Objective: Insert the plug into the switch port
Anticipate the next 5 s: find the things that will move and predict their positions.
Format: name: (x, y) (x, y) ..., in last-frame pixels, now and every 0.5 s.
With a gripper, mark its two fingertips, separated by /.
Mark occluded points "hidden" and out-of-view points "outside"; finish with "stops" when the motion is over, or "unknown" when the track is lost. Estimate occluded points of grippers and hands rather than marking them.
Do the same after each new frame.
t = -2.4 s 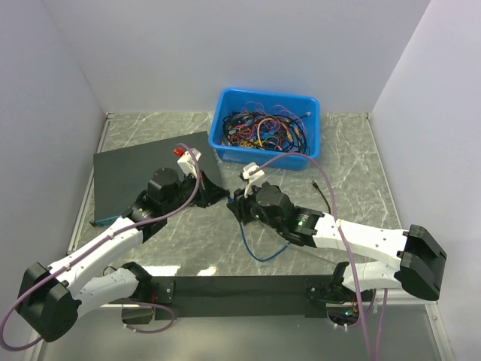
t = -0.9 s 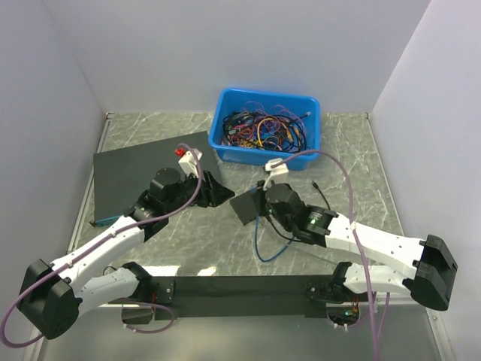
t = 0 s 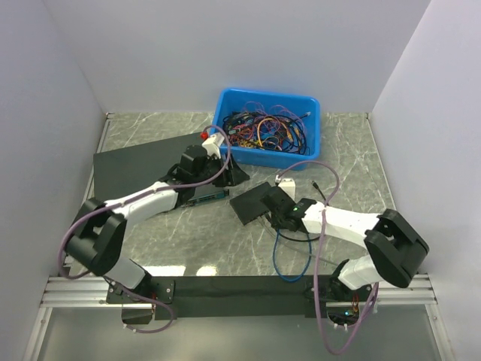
small black network switch: (252, 203) (251, 202) (250, 201) (247, 201) (247, 202) (248, 202) (248, 201) (248, 206) (246, 217) (231, 220) (217, 221)
blue ethernet cable with plug: (291, 250) (291, 249) (290, 246) (288, 246) (288, 247) (292, 245) (296, 247) (298, 251) (296, 251) (288, 251) (277, 252)
black cable: (306, 218) (305, 218) (303, 217) (296, 221) (293, 223) (293, 223) (293, 223) (296, 224) (300, 227) (289, 225) (275, 229)
robot's left gripper: (237, 177)/(249, 177) (243, 180)/(254, 180) (247, 185)/(258, 185) (250, 185)/(260, 186) (245, 188)/(254, 190) (258, 207)/(266, 208) (251, 180)/(263, 181) (243, 188)/(256, 188) (240, 208)/(254, 208) (228, 211)/(243, 211) (208, 210)/(223, 209)
robot's right gripper: (278, 222)/(280, 222) (274, 221)/(276, 220) (272, 217)/(273, 217) (265, 218)/(267, 218) (264, 220)/(266, 219) (273, 218)/(274, 217) (278, 217)/(280, 217) (278, 223)/(280, 223) (274, 225)/(276, 225) (262, 226)/(264, 226) (241, 235)/(242, 234)

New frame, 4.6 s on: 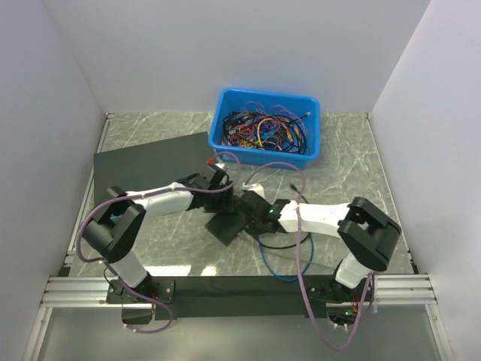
small black network switch: (228, 221) (217, 221) (215, 222) (215, 222) (215, 222) (215, 222) (216, 222) (217, 221) (218, 221) stops
blue ethernet cable with plug: (286, 250) (277, 252) (276, 253) (276, 252) (275, 252) (275, 252) (277, 252) stops
black cable: (286, 224) (274, 229) stops
robot's left gripper: (220, 210)/(235, 210) (208, 210)/(223, 209) (214, 207)/(228, 206) (216, 206)/(230, 205) (217, 205)/(230, 205) (217, 205)/(230, 205) (218, 205)/(230, 205) (220, 205)/(232, 205) (222, 205)/(233, 205) (226, 204)/(237, 205) (231, 200)/(240, 202)
robot's right gripper: (253, 230)/(255, 229) (241, 235)/(243, 234) (243, 232)/(245, 231) stops

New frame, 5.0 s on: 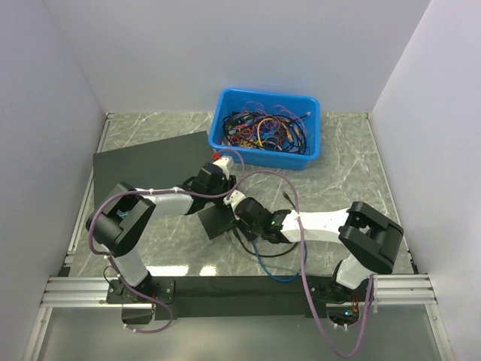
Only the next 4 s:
small black network switch: (220, 218) (219, 217) (218, 218) (215, 222) (217, 227) (222, 232) stops
blue ethernet cable with plug: (280, 250) (279, 250) (279, 250) (279, 250) (281, 245) (283, 240) stops
black cable: (274, 232) (274, 235) (274, 235) (273, 235) (275, 227) (277, 218) stops
robot's left gripper: (231, 200)/(241, 201) (232, 198)/(241, 199) (230, 198)/(239, 199) (224, 202)/(234, 202) (212, 212)/(228, 212) (208, 216)/(227, 215) (189, 199)/(211, 195) (149, 198)/(174, 187) (119, 202)/(142, 186)
robot's right gripper: (242, 230)/(243, 229) (239, 230)/(240, 229) (238, 230)/(239, 229) (238, 232)/(239, 230) (240, 229)/(242, 227) (238, 210)/(248, 203) (251, 217)/(261, 211) (267, 222)/(277, 214) (269, 219)/(280, 214)

